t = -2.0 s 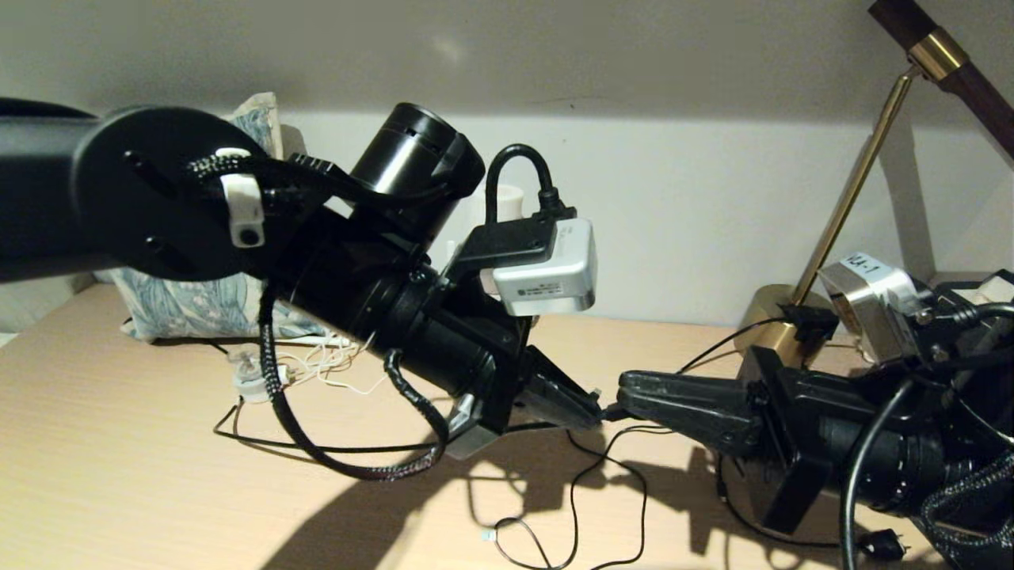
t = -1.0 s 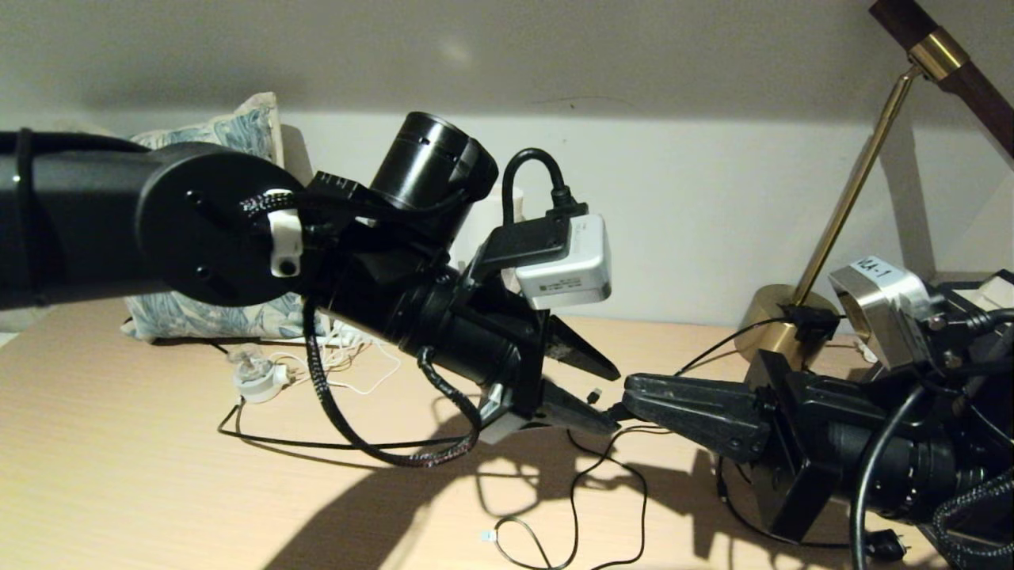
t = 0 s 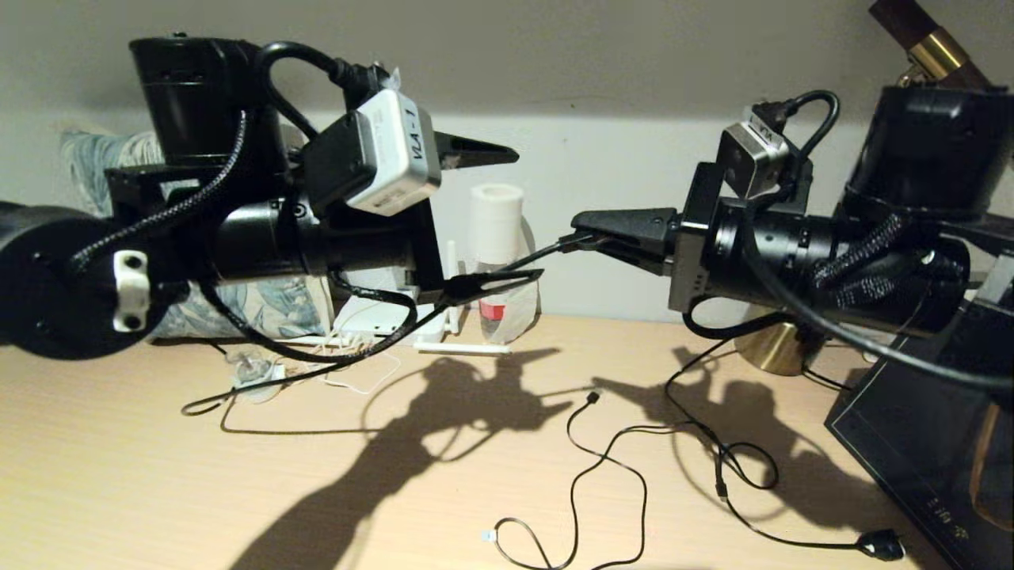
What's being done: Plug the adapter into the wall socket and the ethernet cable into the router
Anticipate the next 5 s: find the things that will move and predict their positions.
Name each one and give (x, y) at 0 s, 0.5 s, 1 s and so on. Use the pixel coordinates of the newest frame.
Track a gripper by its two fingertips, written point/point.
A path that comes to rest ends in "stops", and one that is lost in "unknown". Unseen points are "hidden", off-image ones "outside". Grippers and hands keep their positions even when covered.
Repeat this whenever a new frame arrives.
black ethernet cable: (358, 342) (367, 327) (376, 311) (383, 300) (383, 306) (382, 312) (380, 315) stops
robot's left gripper: (517, 155)/(543, 266) (557, 141)/(577, 272) (584, 132)/(602, 270) (601, 127)/(616, 271) (600, 154)/(611, 289) (590, 165)/(601, 295) (592, 178)/(601, 277) (600, 227)/(600, 231) (600, 227)/(600, 230) (592, 184)/(599, 261) (591, 183)/(598, 261)
robot's right gripper: (582, 220)/(584, 228) (597, 182)/(597, 194) (607, 158)/(606, 171) (604, 170)/(603, 182) (601, 181)/(601, 193) (600, 190)/(600, 203) (596, 196)/(596, 208) (586, 202)/(586, 214) stops

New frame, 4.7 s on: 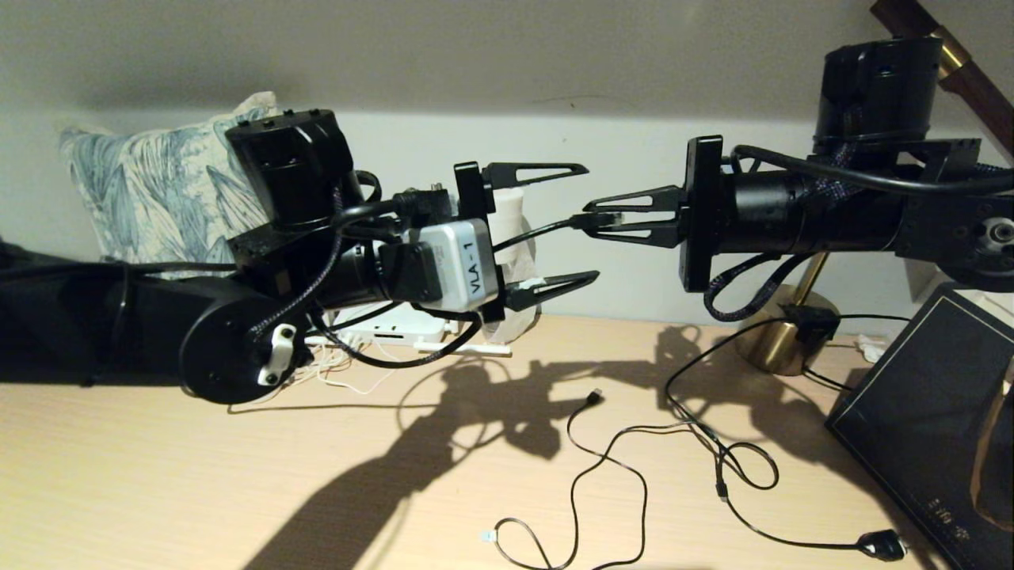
robot's left gripper: (591, 173)/(600, 270) (592, 206)/(595, 243) (595, 224)/(595, 227) (586, 198)/(591, 251) (579, 177)/(589, 274) (581, 195)/(587, 258) (589, 227)/(589, 232) (590, 228)/(590, 234) (594, 230)/(594, 236) (595, 237)/(596, 243) (589, 245)/(590, 251)
robot's right gripper: (591, 207)/(591, 220) (591, 209)/(591, 222) (585, 215)/(585, 228) (585, 216)/(586, 229) (588, 218)/(589, 231) (589, 219)/(589, 232) (589, 220)/(589, 233) (588, 221)/(589, 234) (588, 221)/(589, 234) (588, 225)/(588, 238) (586, 195)/(589, 266)

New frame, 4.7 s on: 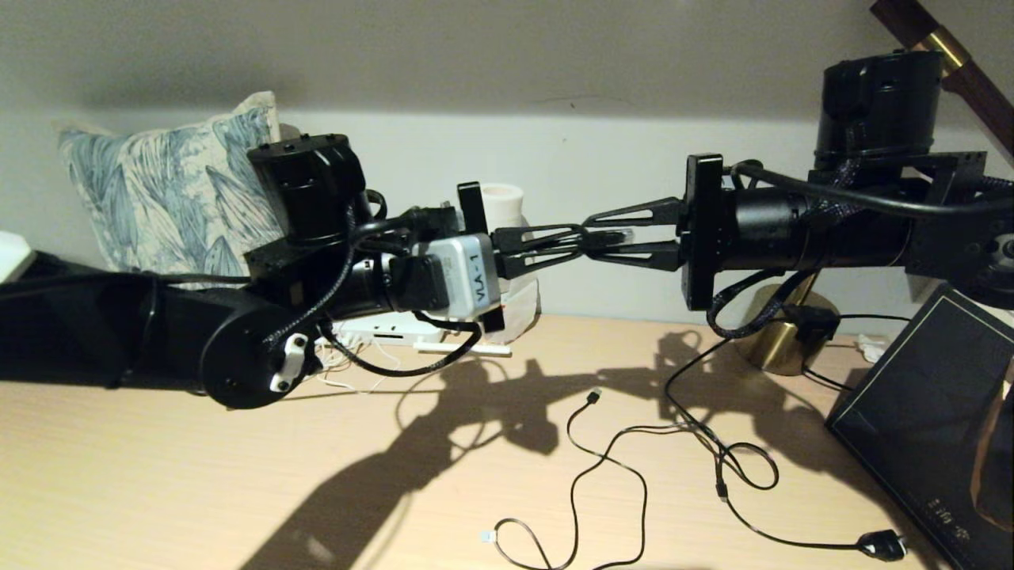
robot's left gripper: (595, 241)/(596, 247) (580, 241)/(581, 247) (566, 231)/(566, 237) (566, 227)/(566, 233) (570, 228)/(571, 234) (569, 211)/(573, 246) (566, 182)/(577, 274) (573, 174)/(585, 287) (574, 176)/(585, 285) (582, 230)/(582, 234) (584, 230)/(584, 236)
robot's right gripper: (587, 221)/(588, 244) (589, 191)/(592, 277) (602, 166)/(604, 283) (603, 187)/(604, 264) (603, 222)/(603, 230) stops

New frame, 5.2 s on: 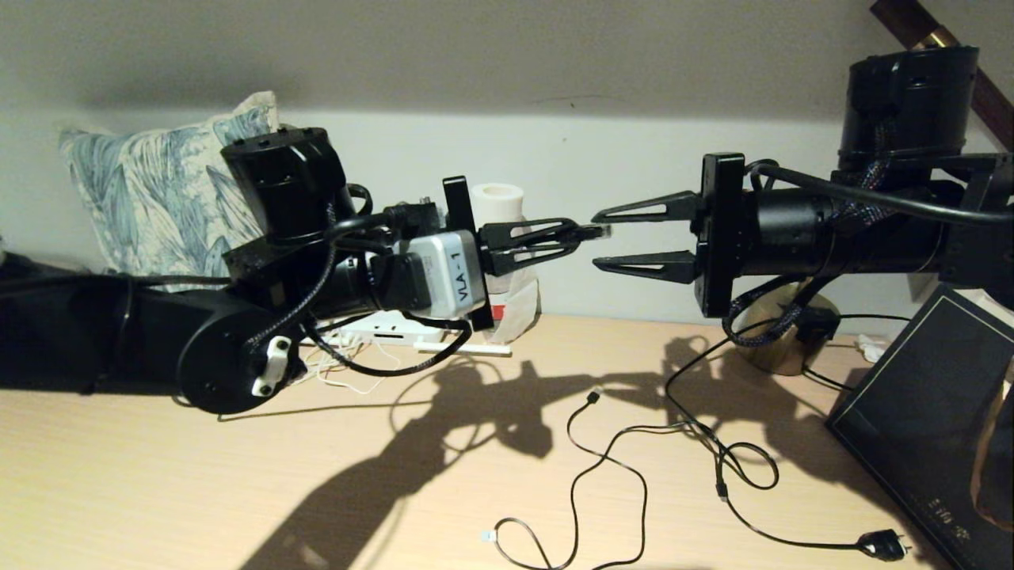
black ethernet cable: (360, 328) (326, 334) (269, 310) (251, 345) (233, 379) (219, 409) (215, 432) (205, 451) (196, 457) (190, 456) (185, 453)
robot's left gripper: (583, 234)/(583, 240) (542, 230)/(544, 236) (441, 163)/(445, 167) (382, 251)/(386, 255) (386, 309)/(390, 311) (405, 324)/(408, 326) (383, 337)/(386, 338) (370, 345)/(374, 345) (365, 358)/(368, 358) (362, 359)/(365, 359) (355, 350)/(358, 350)
robot's right gripper: (600, 214)/(601, 253) (686, 146)/(678, 244) (860, 251)/(869, 294) outside outside outside outside outside stops

